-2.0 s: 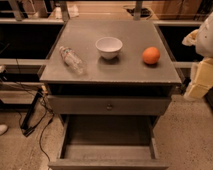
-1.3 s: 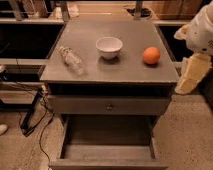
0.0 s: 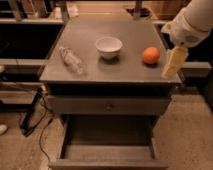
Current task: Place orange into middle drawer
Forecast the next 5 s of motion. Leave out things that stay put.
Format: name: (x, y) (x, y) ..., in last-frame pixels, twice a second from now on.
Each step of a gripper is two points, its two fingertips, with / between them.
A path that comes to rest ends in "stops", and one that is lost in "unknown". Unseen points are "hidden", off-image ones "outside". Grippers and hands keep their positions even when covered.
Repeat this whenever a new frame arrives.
robot gripper: (165, 77)/(162, 31) (165, 77)/(163, 33) (163, 72)/(162, 32) (161, 68)/(160, 30) (156, 62)/(156, 28) (151, 57)/(153, 26) (150, 59)/(152, 28) (146, 63)/(149, 34) (147, 67)/(150, 39) (149, 69)/(151, 44) (148, 64)/(150, 49)

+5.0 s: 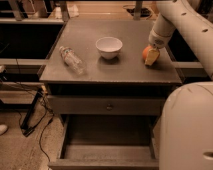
orange: (151, 54) (152, 54) (157, 54) (165, 53) (174, 53) (174, 53) (182, 57) (183, 66) (183, 72) (181, 80) (175, 94)
robot gripper: (148, 64)/(150, 49) (149, 64)/(150, 49) (154, 64)/(156, 48) (162, 63)/(163, 48) (169, 63)/(171, 47) (170, 64)/(171, 47) (178, 70)/(179, 51) (179, 79)/(180, 59) (179, 85)/(180, 66) (177, 93)/(178, 74) (172, 108)/(172, 86)

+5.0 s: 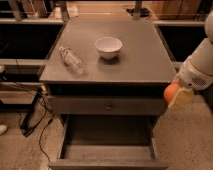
orange: (175, 94) (169, 100) (155, 119) (153, 122) (147, 130) (138, 136) (136, 139) (134, 141) (133, 141) (132, 142) (129, 143)
robot gripper: (172, 108)/(172, 86) (167, 114)/(166, 93) (153, 132)/(151, 113) (151, 135)/(150, 116) (144, 143)/(144, 125) (134, 148)/(136, 131) (132, 150)/(134, 134) (130, 150)/(133, 135) (128, 149)/(132, 136) (127, 149)/(132, 137) (124, 151)/(130, 139)

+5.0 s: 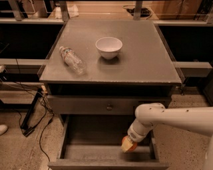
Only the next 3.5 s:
orange: (129, 143) (128, 143) (127, 145) (126, 147) (127, 148) (128, 149) (128, 150) (126, 153)
robot gripper: (124, 151)/(130, 139) (121, 149)/(129, 138) (120, 150)/(129, 140) (120, 152)/(129, 143) (120, 153)/(130, 144) (121, 154)/(131, 145) (121, 155)/(131, 145) (117, 156)/(137, 143)

